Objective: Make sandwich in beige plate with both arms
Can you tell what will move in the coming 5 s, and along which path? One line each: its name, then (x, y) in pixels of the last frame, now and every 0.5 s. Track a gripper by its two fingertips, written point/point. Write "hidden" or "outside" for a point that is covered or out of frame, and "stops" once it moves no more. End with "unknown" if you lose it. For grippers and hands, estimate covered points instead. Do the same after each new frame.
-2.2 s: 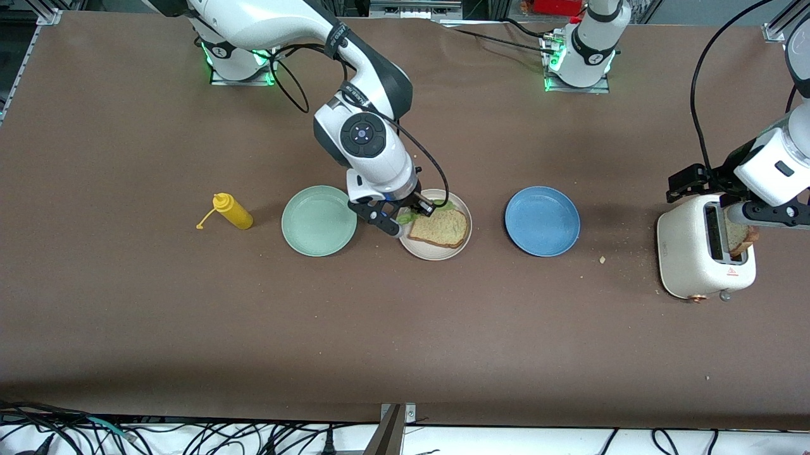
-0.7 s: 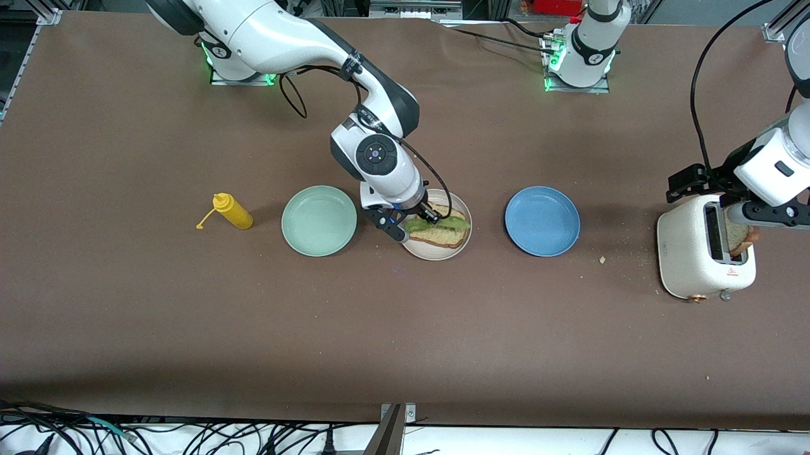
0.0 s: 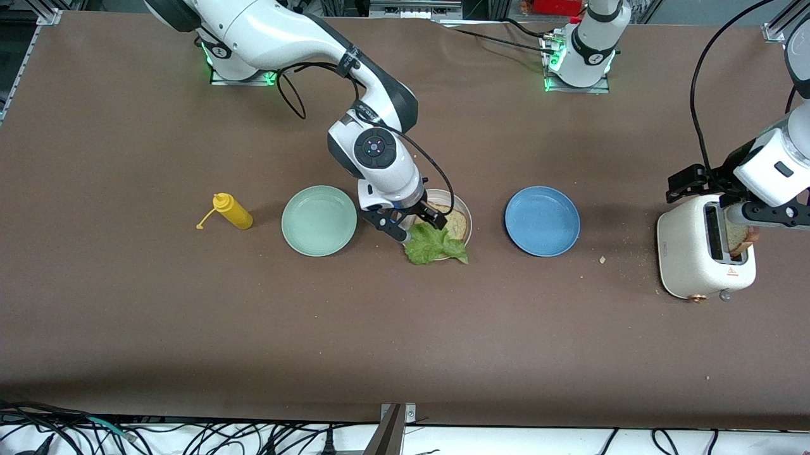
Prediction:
brown-crusted bread slice: (739, 231) (739, 231) (739, 231) (739, 231) (740, 230) (740, 229) (742, 229) (747, 229) (762, 228) (717, 222) (632, 218)
robot's left gripper: (669, 197)/(718, 202) (672, 199)/(720, 203) (692, 202)/(741, 208) (723, 215)/(769, 221) (724, 228)/(767, 232) (722, 234)/(761, 236) (735, 235)/(752, 235) (751, 237)/(756, 237) (780, 228)/(785, 228) (735, 221)/(740, 222) (629, 224)/(632, 225)
robot's right gripper: (407, 207)/(436, 225) (343, 190)/(381, 203) (203, 190)/(246, 205) (83, 205)/(128, 217) (62, 217)/(106, 229) (49, 218)/(95, 229) stops

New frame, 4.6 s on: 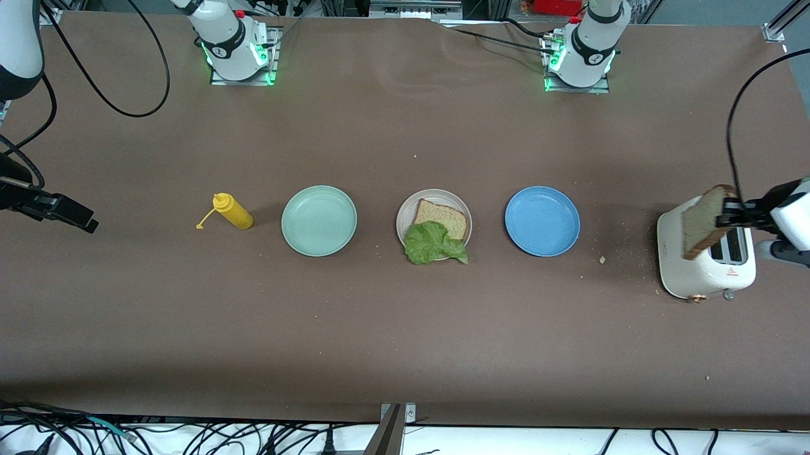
brown-crusted bread slice: (707, 221) (614, 217) (521, 212) (453, 210) (438, 213) (432, 219) stops
robot's left gripper: (718, 222)/(723, 223) (604, 223)/(607, 224) (509, 217)/(511, 217) (460, 216)/(461, 217) (446, 218)/(448, 219) (436, 228)/(441, 233) (436, 236)/(450, 247) (470, 260)/(485, 268) (532, 277)/(555, 282) (612, 265)/(643, 270) (644, 249)/(682, 257)

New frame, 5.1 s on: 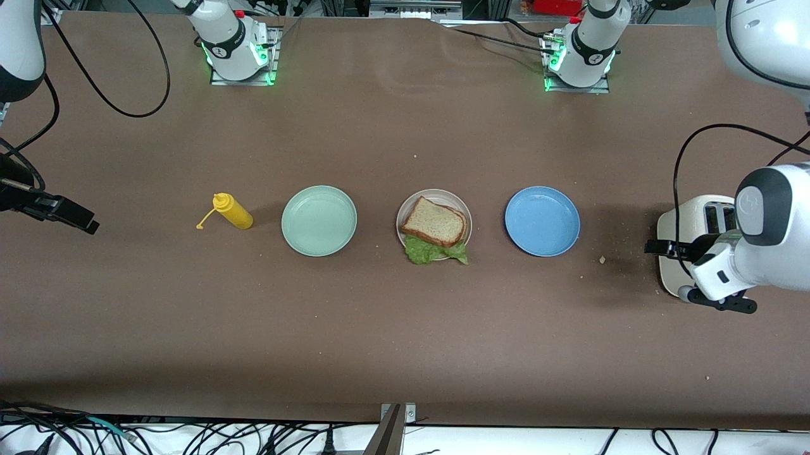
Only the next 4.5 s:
robot's left gripper: (647, 248)/(686, 256) (664, 217)/(708, 224) (671, 160)/(719, 168) (681, 146)/(731, 152) (685, 154)/(736, 158) (685, 155)/(736, 159) (680, 161)/(730, 165) stops
robot's right gripper: (47, 216)/(93, 229) (47, 216)/(93, 229) (48, 216)/(93, 229) (48, 216)/(94, 229) (51, 217)/(97, 229) (51, 217)/(97, 229) (52, 217)/(98, 229) (53, 217)/(99, 229) (54, 217)/(100, 229) (65, 216)/(110, 228)

